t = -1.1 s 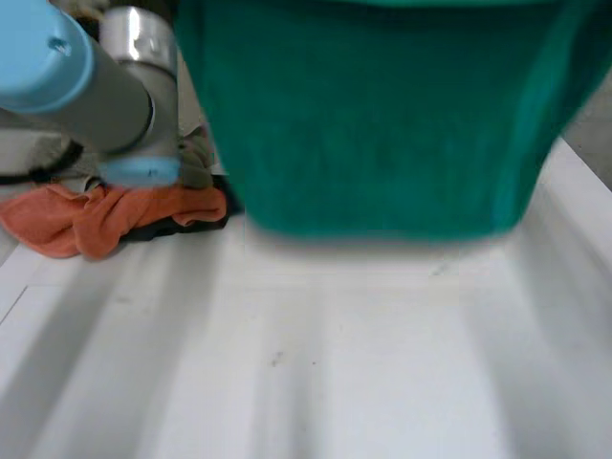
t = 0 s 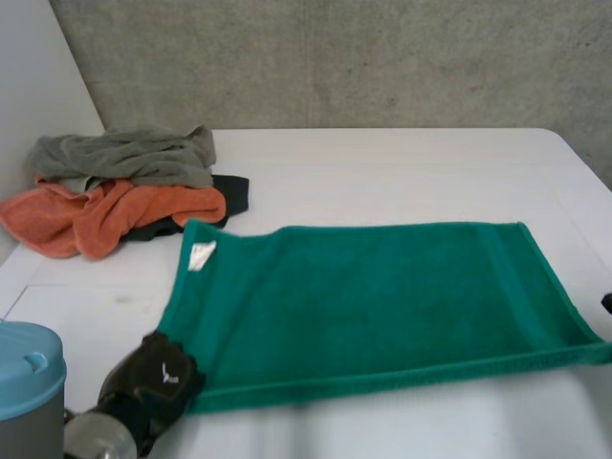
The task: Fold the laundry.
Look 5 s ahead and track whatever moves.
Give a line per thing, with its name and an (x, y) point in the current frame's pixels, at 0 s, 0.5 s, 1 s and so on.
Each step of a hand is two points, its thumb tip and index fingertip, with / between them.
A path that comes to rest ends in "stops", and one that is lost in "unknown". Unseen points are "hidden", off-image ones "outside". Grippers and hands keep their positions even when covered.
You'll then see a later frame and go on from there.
green towel: (373, 308) (376, 279) (373, 272) (373, 272) (428, 278) (371, 279) (352, 283) (342, 288) (333, 293) stops
left robot hand: (184, 363)/(167, 342) (229, 262)/(227, 244) (245, 205)/(260, 170) (239, 235)/(255, 180) (228, 234)/(246, 173) (194, 243)/(213, 156) (198, 246)/(219, 152) (212, 247)/(234, 152) (226, 249)/(249, 151) (309, 312)/(331, 224) (290, 321)/(316, 239)
right robot hand: (610, 335)/(605, 302) (567, 240)/(555, 216) (538, 205)/(522, 166) (559, 307)/(533, 249) outside (295, 252)/(285, 231) (302, 273)/(282, 232) (312, 299)/(278, 233) (322, 324)/(274, 234) (382, 295)/(358, 225) (384, 306)/(354, 233)

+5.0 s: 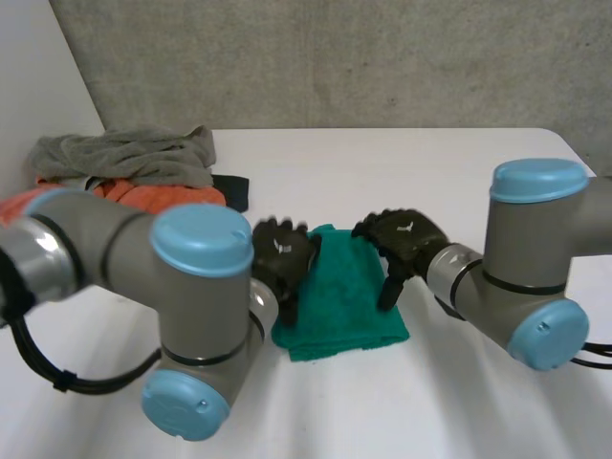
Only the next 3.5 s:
green towel: (333, 293) (333, 293) (333, 293) (416, 229) (524, 189) (556, 192) stops
left robot hand: (290, 321)/(316, 239) (292, 241)/(337, 142) (297, 248)/(341, 147) (293, 248)/(337, 150) (296, 257)/(339, 162) (298, 265)/(340, 172) (197, 198)/(221, 105) (117, 170)/(126, 115)
right robot hand: (384, 306)/(354, 233) (394, 348)/(382, 268) (365, 351)/(348, 273) (459, 242)/(453, 203) (568, 192)/(569, 163) outside (438, 196)/(405, 106) (426, 256)/(388, 170)

